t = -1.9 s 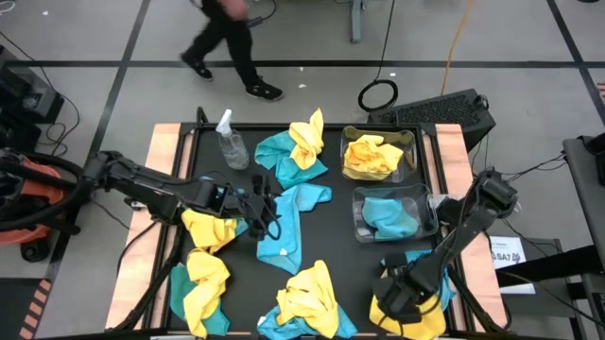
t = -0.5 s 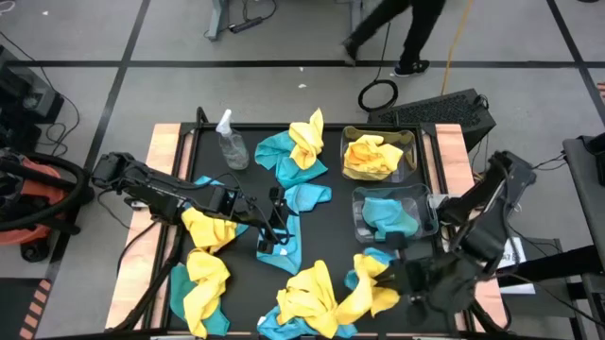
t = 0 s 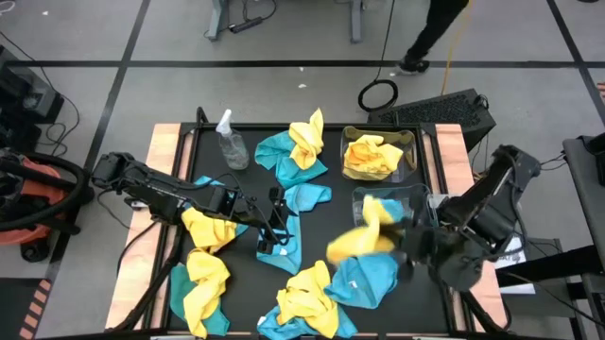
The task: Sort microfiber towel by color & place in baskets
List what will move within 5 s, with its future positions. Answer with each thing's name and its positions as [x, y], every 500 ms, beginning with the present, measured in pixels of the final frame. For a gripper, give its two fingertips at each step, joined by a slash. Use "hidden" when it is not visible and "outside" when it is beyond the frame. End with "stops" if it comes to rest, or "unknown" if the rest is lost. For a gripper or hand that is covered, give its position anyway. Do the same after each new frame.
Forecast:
yellow microfiber towel: [363, 234] [374, 158] [378, 139] [373, 138] [371, 143] [371, 149] [372, 154] [374, 156] stops
robot's right gripper: [373, 224]/[373, 224] [385, 156]/[385, 156] [394, 128]/[394, 128] [381, 126]/[381, 126] [381, 130]/[381, 130] [379, 150]/[379, 150] [375, 162]/[375, 162] [374, 162]/[378, 158] [379, 153]/[389, 145] [379, 173]/[382, 163] [377, 206]/[374, 194]

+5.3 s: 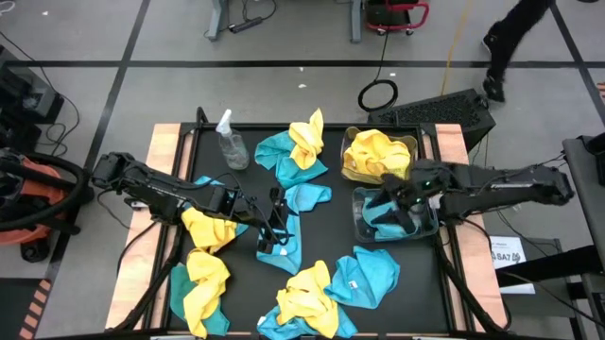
blue microfiber towel: [364, 278] [364, 278] [364, 278] [364, 278] [363, 277] [359, 274] [359, 264] [367, 250] [375, 235] [386, 225] [398, 221]
robot's right gripper: [370, 223]/[366, 210] [367, 263]/[362, 247] [369, 283]/[365, 266] [370, 293]/[366, 275] [370, 288]/[368, 275] [367, 281]/[367, 280] [370, 255]/[370, 255] [395, 217]/[395, 217] [398, 211]/[398, 211] [396, 225]/[396, 225] [417, 207]/[416, 207]

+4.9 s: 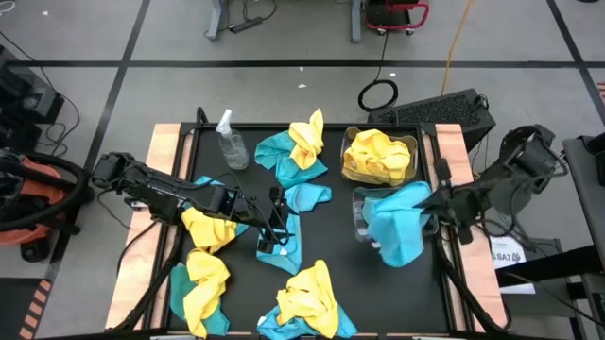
blue microfiber towel: [398, 223] [396, 215] [394, 216] [392, 218] [390, 218] [389, 219] [389, 219] [385, 221] [381, 219] stops
robot's left gripper: [298, 215]/[295, 234] [300, 210]/[297, 229] [302, 209]/[299, 228] [307, 206]/[305, 226] [347, 201]/[346, 221] [381, 201]/[380, 220] [389, 210]/[386, 222] [379, 212]/[379, 213] [369, 203]/[369, 203] stops
robot's right gripper: [414, 210]/[414, 210] [412, 206]/[412, 205] [407, 206]/[407, 206] [405, 210]/[405, 210] [401, 209]/[401, 209] [396, 211]/[396, 211] [394, 212]/[394, 212] [394, 207]/[393, 202] [395, 211]/[395, 198] [374, 223]/[376, 212] [376, 215]/[378, 207]

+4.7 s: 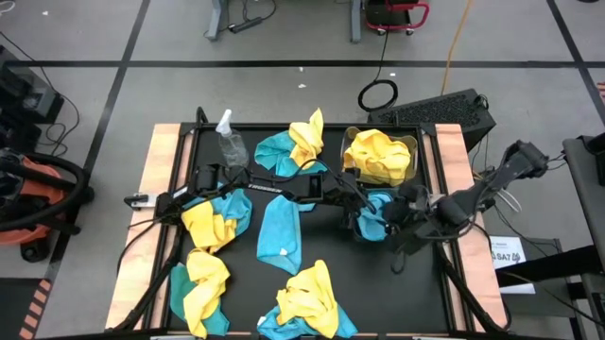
robot's left gripper: [368, 199]/[368, 202] [366, 201]/[366, 204] [368, 196]/[365, 208] [349, 190]/[345, 206] [285, 186]/[284, 203] [270, 210]/[267, 226] [277, 230]/[274, 245] [285, 219]/[284, 233] [290, 212]/[289, 225] [290, 225]/[290, 225] [301, 217]/[301, 218]
robot's right gripper: [377, 219]/[380, 209] [373, 212]/[375, 205] [376, 218]/[378, 211] [378, 221]/[381, 215] [374, 221]/[377, 214] [370, 213]/[371, 206] [363, 219]/[363, 211] [359, 231]/[358, 223] [355, 234]/[354, 225] [354, 234]/[353, 225] [344, 235]/[342, 224]

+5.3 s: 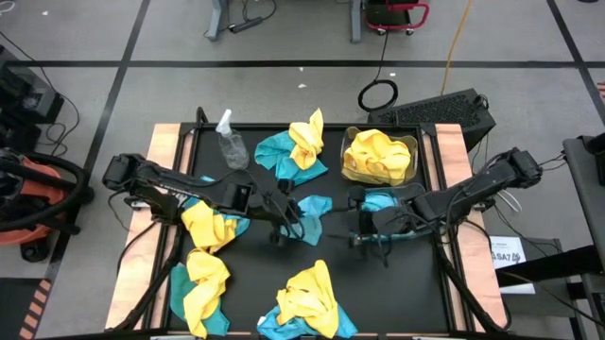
blue microfiber towel: [305, 219] [307, 222] [309, 225] [312, 224] [328, 212] [357, 210] [372, 214] [374, 214] [376, 214] [379, 215] [382, 215]
robot's left gripper: [306, 214]/[306, 214] [314, 221]/[314, 222] [319, 229]/[319, 230] [312, 234]/[312, 235] [311, 233]/[308, 244] [307, 229]/[302, 246] stops
robot's right gripper: [327, 234]/[327, 212] [316, 230]/[318, 208] [311, 232]/[313, 214] [317, 216]/[317, 216] [331, 198]/[331, 198] [377, 194]/[377, 194] [395, 200]/[395, 200] [396, 199]/[396, 199] [394, 200]/[394, 200] [391, 214]/[391, 214] [392, 220]/[392, 220]

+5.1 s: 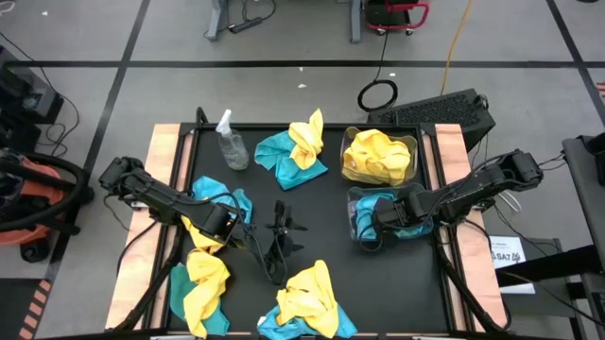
robot's left gripper: [308, 229]/[304, 246] [308, 229]/[304, 246] [308, 229]/[304, 246] [308, 229]/[304, 246] [308, 229]/[304, 246] [308, 229]/[304, 246] [308, 229]/[304, 246] [311, 229]/[307, 246] [311, 230]/[307, 246] [310, 244]/[303, 260] [304, 245]/[298, 262]
robot's right gripper: [392, 220]/[392, 219] [386, 216]/[392, 205] [386, 209]/[393, 197] [386, 212]/[390, 204] [381, 215]/[381, 214] [378, 215]/[378, 214] [370, 212]/[371, 206] [355, 265]/[352, 249] [338, 306]/[332, 290] [335, 324]/[329, 311] [330, 317]/[327, 308]

